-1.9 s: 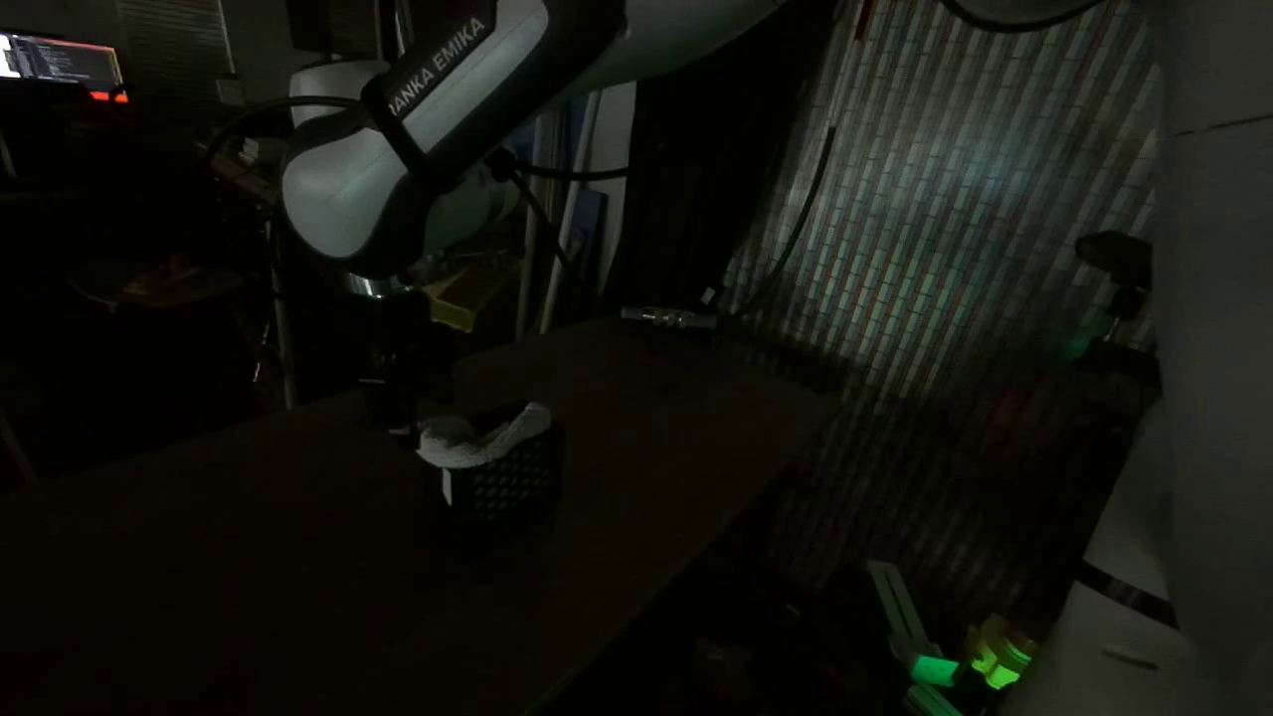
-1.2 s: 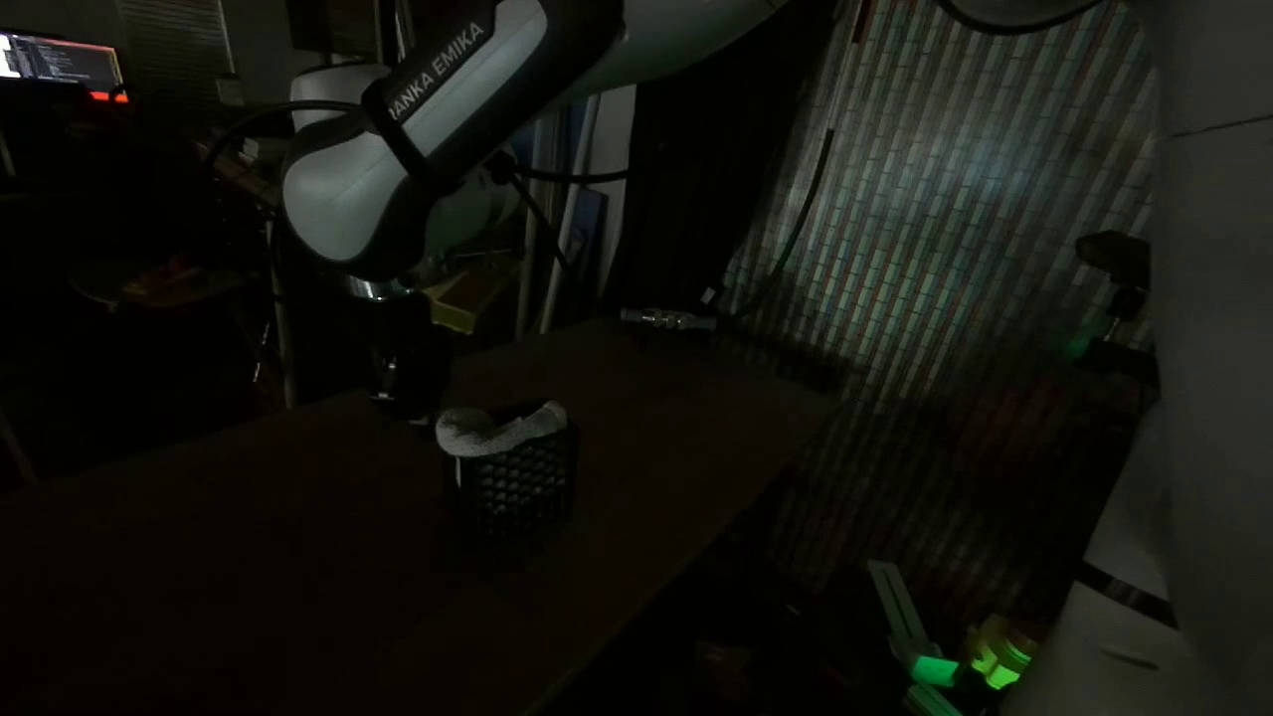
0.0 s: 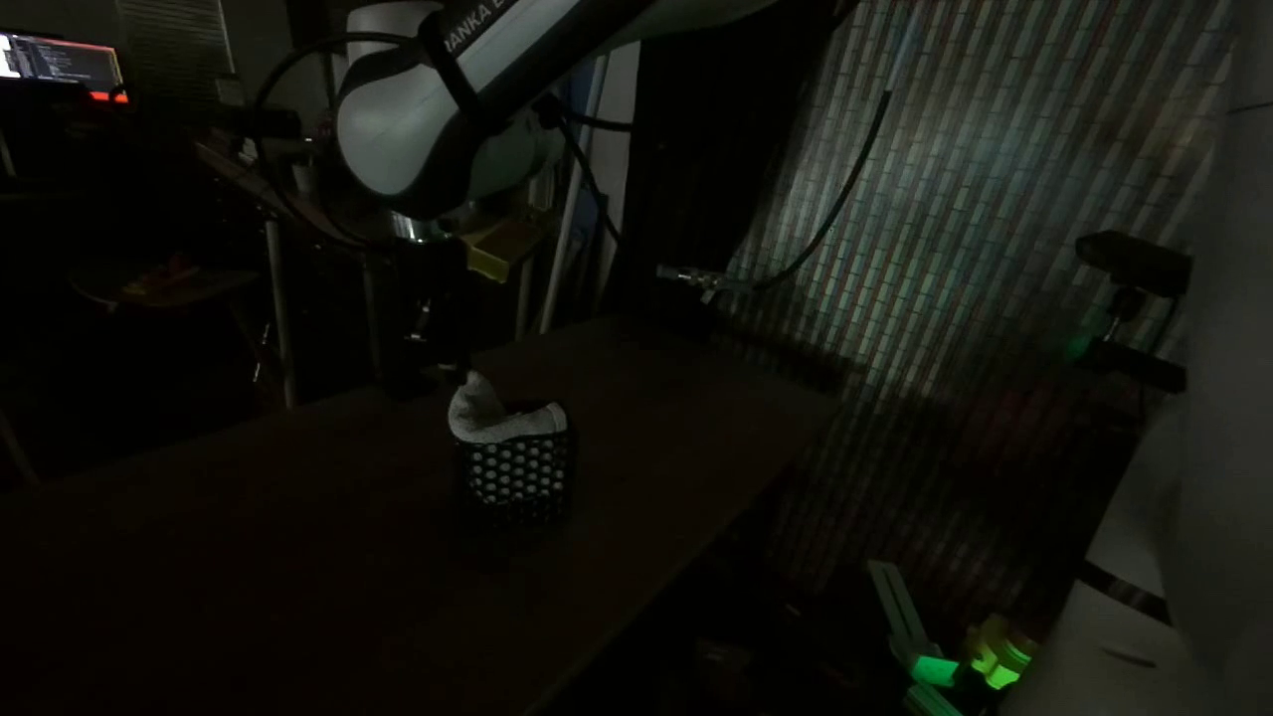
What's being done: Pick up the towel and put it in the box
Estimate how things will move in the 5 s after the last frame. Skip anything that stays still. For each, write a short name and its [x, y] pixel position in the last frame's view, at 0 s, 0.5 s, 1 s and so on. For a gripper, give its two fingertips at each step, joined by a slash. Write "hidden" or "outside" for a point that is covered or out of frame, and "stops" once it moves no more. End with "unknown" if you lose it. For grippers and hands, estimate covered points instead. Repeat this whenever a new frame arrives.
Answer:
white towel: [509, 445] [511, 456] [513, 471] [511, 492] [506, 503] stops
black perforated box: [513, 473] [513, 474] [509, 479] [506, 496] [498, 508] stops
gripper: [465, 374]/[460, 380] [485, 410]/[479, 416] [500, 445]/[493, 451] [499, 486]/[492, 492] [488, 510]/[480, 516] [493, 491]/[475, 502] [518, 407]/[478, 435] [513, 392]/[498, 403] [504, 403]/[497, 408] [509, 416]/[502, 422] [510, 437]/[503, 443]

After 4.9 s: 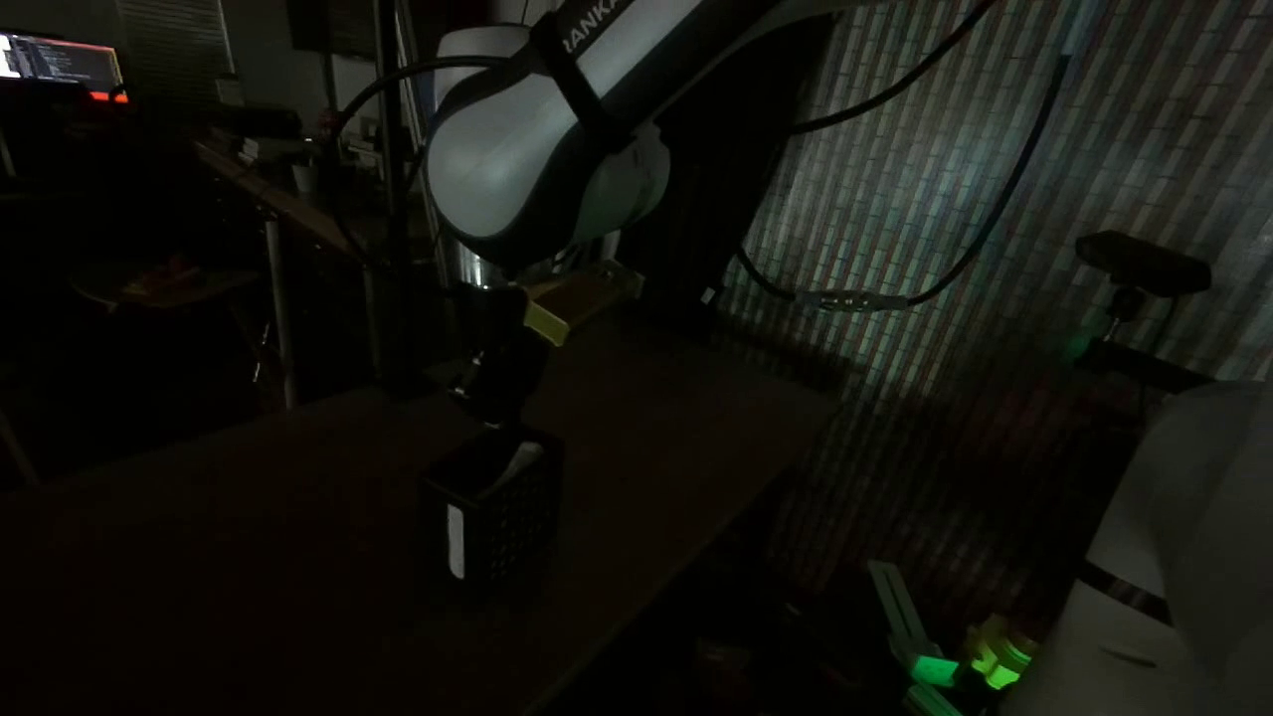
white towel: [501, 505] [501, 506] [501, 510] [499, 519] [495, 529] [488, 540] [495, 545] stops
gripper: [510, 434]/[504, 440] [503, 460]/[497, 466] [502, 493]/[495, 498] [498, 506]/[491, 511] [495, 513]/[487, 519] [480, 532]/[471, 537] [491, 528]/[482, 534] [508, 490]/[500, 496] [508, 477]/[501, 483] stops

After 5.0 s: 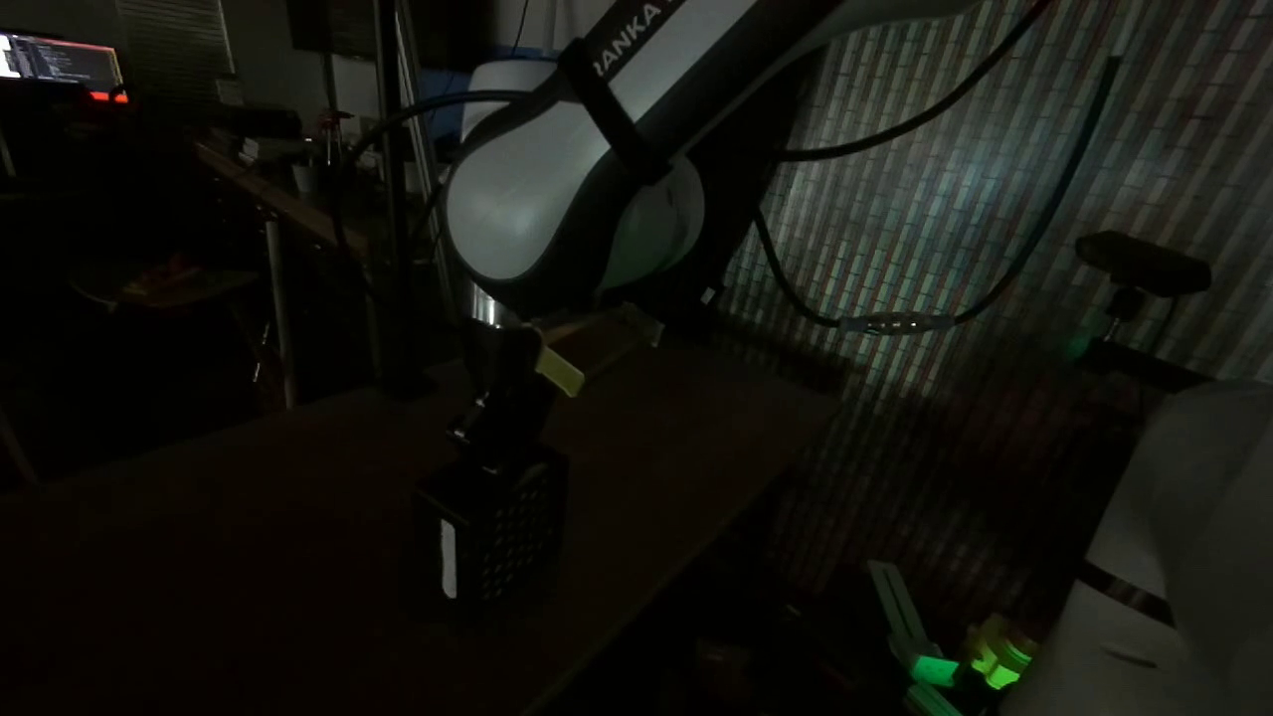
gripper: [507, 480]/[500, 486] [509, 482]/[501, 489] [511, 489]/[503, 496] [510, 503]/[503, 509] [506, 523]/[497, 528] [500, 536]/[492, 541] [486, 551]/[478, 557] [485, 551]/[476, 557] [502, 524]/[494, 531] [505, 478]/[498, 484] [521, 428]/[514, 433]

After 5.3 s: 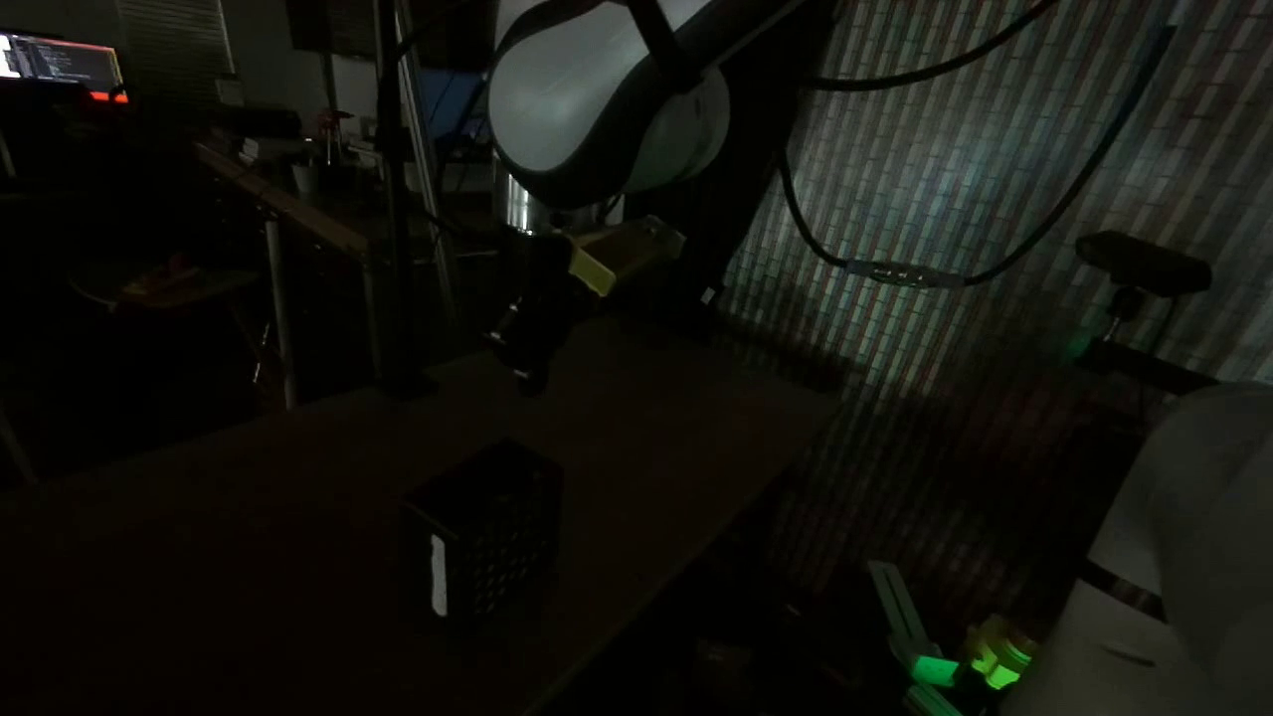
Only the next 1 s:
gripper: [537, 386]/[530, 391] [546, 353]/[538, 359] [552, 354]/[534, 368]

